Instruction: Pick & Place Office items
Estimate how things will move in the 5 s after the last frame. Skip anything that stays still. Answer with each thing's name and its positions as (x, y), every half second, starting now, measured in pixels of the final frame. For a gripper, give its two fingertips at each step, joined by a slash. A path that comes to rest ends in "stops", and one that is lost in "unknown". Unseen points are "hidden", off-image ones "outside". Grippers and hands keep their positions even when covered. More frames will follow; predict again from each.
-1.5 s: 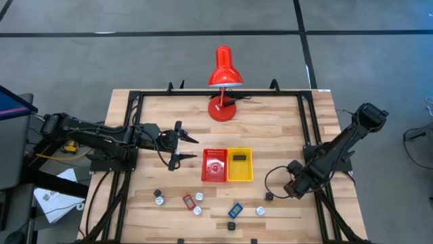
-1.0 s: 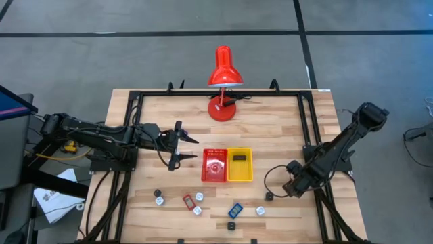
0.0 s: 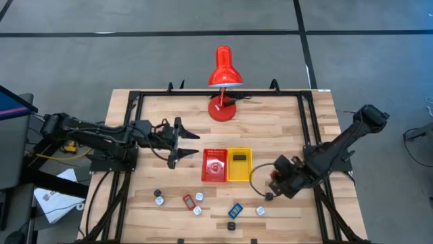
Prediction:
red rectangular eraser: (275, 176) (256, 165) (237, 155) (220, 147) (217, 148) (213, 143) stops
robot's left gripper: (201, 138)/(199, 150) (206, 144)/(205, 155) (212, 147)/(211, 158) (210, 145)/(210, 156) (211, 140)/(213, 150) (210, 138)/(213, 147) (210, 140)/(212, 144) (211, 140)/(212, 144) (211, 141)/(211, 144) (211, 142)/(211, 144) (211, 148)/(211, 151)
robot's right gripper: (271, 176)/(275, 172) (234, 155)/(236, 150) (221, 153)/(223, 147) (215, 151)/(217, 145) (213, 151)/(215, 145) (208, 148)/(210, 142) (208, 149)/(210, 143) (208, 149)/(210, 142) (208, 151)/(210, 143) (209, 153)/(211, 146) (224, 162)/(226, 154)

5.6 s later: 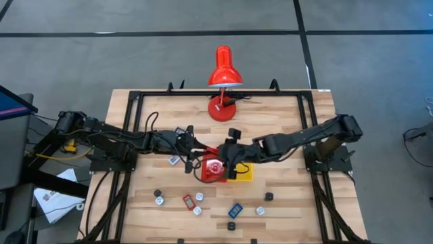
robot's left gripper: (211, 149)/(211, 152) (210, 150)/(210, 152) (211, 149)/(211, 152) (210, 149)/(211, 152) (210, 150)/(211, 152) (210, 150)/(210, 153) (210, 150)/(210, 153) (210, 150)/(210, 153) (210, 150)/(210, 153) (210, 148)/(210, 154) (199, 142)/(199, 154)
robot's right gripper: (215, 158)/(217, 149) (212, 155)/(214, 147) (212, 154)/(213, 149) (212, 154)/(213, 152) (212, 155)/(213, 151) (212, 156)/(213, 152) (212, 157)/(213, 153) (212, 158)/(213, 151) (213, 155)/(213, 153) (213, 155)/(214, 153) (234, 167)/(235, 164)

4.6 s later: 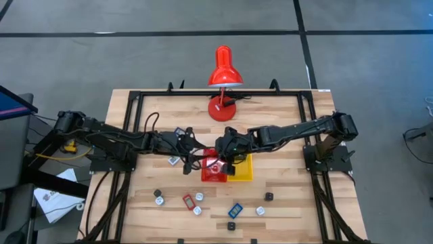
red rectangular eraser: (213, 152) hidden hidden hidden hidden hidden hidden hidden (239, 163) stops
robot's left gripper: (209, 147)/(209, 155) (196, 141)/(196, 153) (192, 140)/(192, 152) (192, 140)/(192, 152) (192, 140)/(192, 152) (192, 140)/(192, 152) (192, 140)/(192, 152) (192, 140)/(192, 152) (190, 143)/(190, 154) (177, 126)/(182, 136) (177, 120)/(182, 128)
robot's right gripper: (216, 156)/(216, 154) (237, 167)/(237, 165) (239, 163)/(239, 160) (239, 163)/(239, 161) (240, 164)/(240, 161) (240, 164)/(240, 162) (240, 164)/(240, 161) (239, 164)/(239, 158) (242, 162)/(243, 155) (240, 159)/(241, 153) (239, 158)/(240, 152)

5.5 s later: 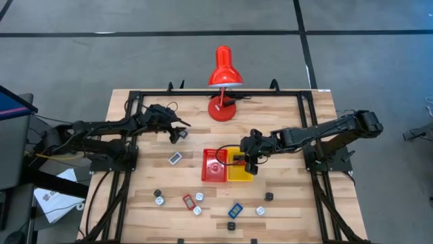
purple rectangular eraser: (181, 133) (181, 133) (181, 133) (181, 133) (181, 133) (182, 135) (183, 135) (184, 137) (189, 147) (195, 157) (196, 158)
robot's left gripper: (181, 120)/(186, 128) (180, 118)/(187, 129) (186, 125)/(188, 138) (181, 127)/(183, 139) (179, 131)/(181, 143) (179, 135)/(180, 143) (179, 136)/(180, 141) (179, 133)/(180, 139) (189, 144)/(189, 151) (194, 155)/(192, 163) (195, 155)/(194, 162)
robot's right gripper: (239, 158)/(240, 152) (238, 156)/(239, 151) (238, 156)/(239, 150) (238, 156)/(239, 150) (238, 156)/(239, 150) (238, 156)/(239, 150) (238, 156)/(239, 150) (235, 155)/(237, 150) (223, 156)/(225, 153) (207, 152)/(210, 147) (197, 159)/(200, 154)

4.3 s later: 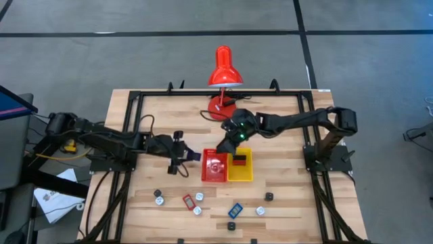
purple rectangular eraser: (194, 157) (195, 157) (196, 158) (197, 159) (198, 161) (204, 163) (222, 166) (238, 167) stops
robot's left gripper: (193, 152)/(192, 159) (195, 155)/(194, 162) (196, 154)/(195, 162) (198, 155)/(197, 163) (199, 155)/(198, 163) (196, 153)/(193, 166) (186, 146)/(184, 161) stops
robot's right gripper: (214, 152)/(216, 147) (201, 159)/(204, 153) (197, 160)/(201, 155) (198, 161)/(201, 158) (200, 161)/(200, 160) (201, 162)/(202, 161) (226, 171)/(226, 169) (239, 165)/(240, 163) (240, 169)/(240, 166) stops

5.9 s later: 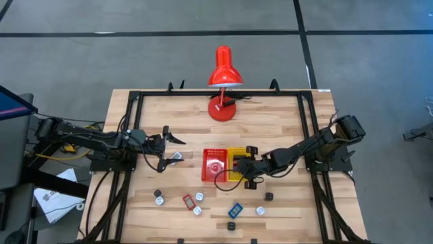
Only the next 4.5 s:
white rectangular eraser: (175, 159) (175, 159) (175, 159) (175, 159) (175, 159) (175, 160) (176, 161) (177, 161) (177, 159) (186, 162)
robot's left gripper: (186, 144)/(184, 159) (186, 144)/(184, 159) (186, 144)/(184, 159) (173, 141)/(178, 152) (172, 149)/(177, 159) (174, 152)/(178, 163) (174, 155)/(178, 166) (173, 156)/(176, 167) (172, 158)/(174, 164) (183, 157)/(184, 164)
robot's right gripper: (239, 171)/(240, 166) (238, 169)/(239, 163) (242, 169)/(244, 159) (242, 165)/(244, 154) (241, 164)/(244, 153) (241, 164)/(244, 153) (241, 164)/(244, 153) (241, 164)/(244, 153) (241, 164)/(244, 153) (232, 166)/(235, 157)

